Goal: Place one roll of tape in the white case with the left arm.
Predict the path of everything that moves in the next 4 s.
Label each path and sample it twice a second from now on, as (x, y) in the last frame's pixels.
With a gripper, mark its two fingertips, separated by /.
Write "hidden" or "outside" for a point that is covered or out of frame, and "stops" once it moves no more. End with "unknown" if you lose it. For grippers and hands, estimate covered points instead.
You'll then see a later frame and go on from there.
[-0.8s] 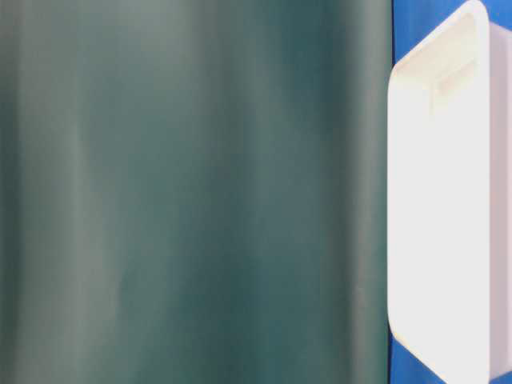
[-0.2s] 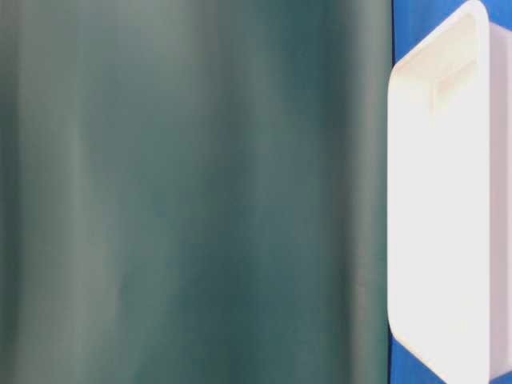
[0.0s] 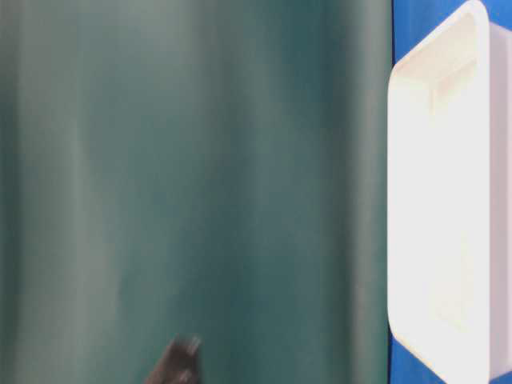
red tape roll: hidden hidden hidden hidden (426, 206) (404, 205) (402, 203) (424, 201) (447, 200)
black robot gripper: (192, 373)/(196, 342) (453, 228)/(403, 199) outside outside (474, 214)/(454, 205) (441, 205)/(428, 200) (380, 218)/(372, 214) (314, 249)/(307, 243) (247, 279)/(243, 273)

